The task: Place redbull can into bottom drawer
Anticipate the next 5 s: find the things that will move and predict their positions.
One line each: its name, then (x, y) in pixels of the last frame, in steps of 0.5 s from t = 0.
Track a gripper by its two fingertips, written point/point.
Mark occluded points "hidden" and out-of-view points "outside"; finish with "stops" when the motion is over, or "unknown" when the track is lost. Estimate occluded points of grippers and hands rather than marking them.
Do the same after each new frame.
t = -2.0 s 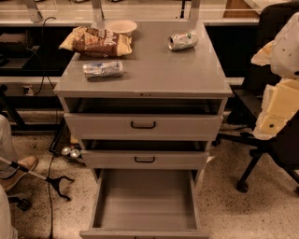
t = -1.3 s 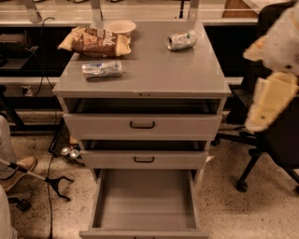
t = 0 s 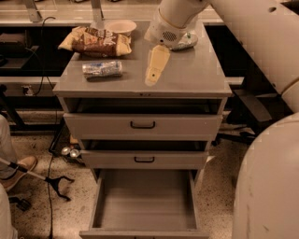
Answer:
silver and blue Red Bull can: (103, 70) (103, 70) (103, 70) (103, 70) (103, 70) (103, 70) (103, 70) (103, 69) (106, 68) (115, 61) (123, 67)
robot gripper with yellow fingers: (150, 84)/(145, 37) (146, 83)/(143, 38) (138, 82)/(136, 42) (129, 81)/(129, 44) (121, 80)/(120, 44) (116, 81)/(115, 46) (112, 81)/(110, 48) (111, 77)/(109, 59) (112, 75)/(111, 61) (122, 70)/(122, 54) (130, 76)/(129, 59)

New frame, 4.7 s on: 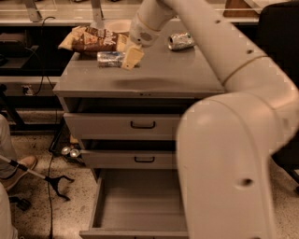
silver and blue Red Bull can: (119, 59) (125, 71) (127, 76) (136, 91) (144, 117) (143, 134) (144, 146) (145, 159) (147, 177) (143, 187) (143, 192)
robot gripper with yellow fingers: (126, 68)/(125, 52) (133, 79)/(132, 62) (135, 84)/(134, 67) (144, 101)/(143, 83) (151, 128)/(152, 109) (150, 145)/(151, 126) (150, 157)/(152, 138) (151, 170)/(153, 151) (151, 188)/(154, 170) (147, 198)/(149, 181) (146, 202)/(149, 186)

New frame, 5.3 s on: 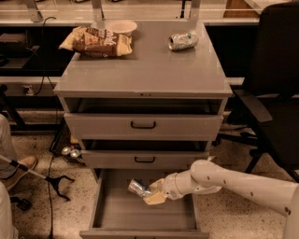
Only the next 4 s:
silver and blue Red Bull can: (144, 191) (148, 193) (149, 196) (146, 201) (141, 204) (142, 208) (143, 213) stops
robot gripper with yellow fingers: (147, 202)/(150, 186) (151, 204)/(153, 189) (152, 206)/(155, 193) (148, 211)/(152, 198) (142, 213)/(147, 201) (140, 215)/(147, 197) (141, 218)/(154, 190) (155, 214)/(169, 186) (176, 207)/(189, 180)

